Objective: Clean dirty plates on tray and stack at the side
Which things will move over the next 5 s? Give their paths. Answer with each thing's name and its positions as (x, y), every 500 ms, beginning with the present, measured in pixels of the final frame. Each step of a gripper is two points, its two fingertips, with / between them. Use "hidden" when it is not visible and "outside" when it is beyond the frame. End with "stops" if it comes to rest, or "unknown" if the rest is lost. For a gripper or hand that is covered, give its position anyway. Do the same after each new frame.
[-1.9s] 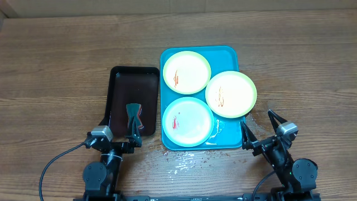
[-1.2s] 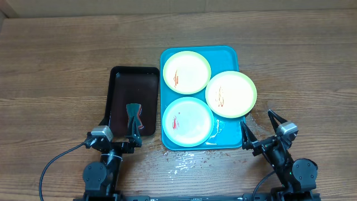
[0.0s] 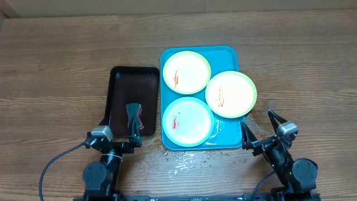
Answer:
robot's left gripper: (107, 119)/(133, 117) (107, 119)/(133, 117) (101, 115)/(128, 113) (100, 106)/(130, 104) (110, 88)/(139, 83) (115, 90)/(144, 84) (115, 89)/(144, 84) (115, 90)/(144, 85) (115, 102)/(136, 96) (127, 116)/(138, 112) (136, 121)/(136, 121)
robot's right gripper: (242, 122)/(268, 111) (242, 122)/(268, 111) (241, 122)/(268, 111) (247, 105)/(276, 98) (221, 94)/(243, 93) (204, 125)/(220, 127) (212, 122)/(224, 122) (210, 125)/(213, 124) (215, 118)/(215, 118) stops

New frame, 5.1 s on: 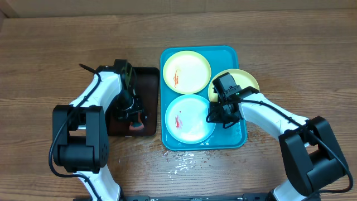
light blue plate: (191, 119) (194, 116) (196, 114) stops
yellow-green plate: (234, 92) (239, 89) (241, 88) stops
green and red sponge: (136, 118) (153, 103) (174, 102) (186, 111) (189, 114) (199, 118) (186, 109) (195, 107) (197, 109) (181, 103) (160, 98)
robot's left gripper: (136, 120)/(136, 120) (138, 99)/(138, 99) (191, 105)/(191, 105) (177, 115)/(177, 115) (193, 106)/(193, 106) (202, 123)/(202, 123) (174, 108)/(174, 108) (195, 104)/(196, 104) (201, 122)/(201, 122) (176, 117)/(177, 117) (158, 96)/(158, 96)
robot's right gripper: (215, 118)/(216, 118) (221, 118)/(221, 118) stops

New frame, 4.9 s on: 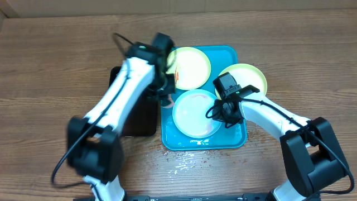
light blue plate: (197, 113) (198, 113) (199, 109) (150, 92) (141, 87) (143, 85) (146, 80) (144, 82) (143, 84) (150, 92) (241, 70)
green and red sponge: (166, 97) (130, 102) (130, 110) stops
robot's left gripper: (163, 97)/(163, 97) (124, 106)/(124, 106) (118, 110)/(139, 103) (101, 82)/(126, 69) (101, 81)/(126, 68) (100, 75)/(126, 63) (93, 71)/(119, 57) (90, 71)/(117, 57) (91, 72)/(117, 58) (91, 75)/(118, 61) (91, 74)/(118, 62)
robot's right gripper: (223, 118)/(223, 118) (223, 118)/(223, 118) (229, 112)/(229, 112) (179, 83)/(179, 83) (169, 82)/(169, 82) (170, 82)/(170, 82) (172, 79)/(172, 79) (165, 77)/(165, 77) (163, 80)/(163, 80) (179, 85)/(179, 85) (292, 70)/(292, 70)

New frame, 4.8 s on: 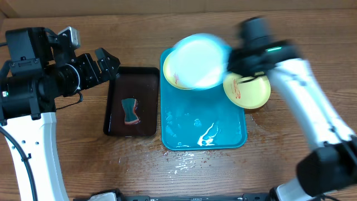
light blue plate: (200, 61) (302, 83) (295, 103) stops
yellow-green plate: (247, 85) (247, 85) (247, 85) (247, 85) (247, 85) (243, 89) (227, 100) (212, 110) stops
robot's left gripper: (91, 75)/(118, 62) (91, 74)/(118, 62) (91, 75)/(118, 62) (91, 76)/(119, 65) (92, 78)/(120, 67) (92, 79)/(120, 68) (92, 80)/(120, 71) (93, 91)/(123, 83) (102, 102)/(131, 94) (108, 101)/(137, 96) (104, 104)/(134, 98)
robot's right gripper: (234, 67)/(234, 67) (319, 104)/(319, 104) (301, 123)/(309, 134) (260, 88)/(273, 96) (254, 99)/(263, 107) (262, 104)/(262, 104) (242, 111)/(242, 111) (235, 102)/(243, 103) (227, 99)/(236, 96) (227, 103)/(235, 99) (230, 100)/(238, 95)

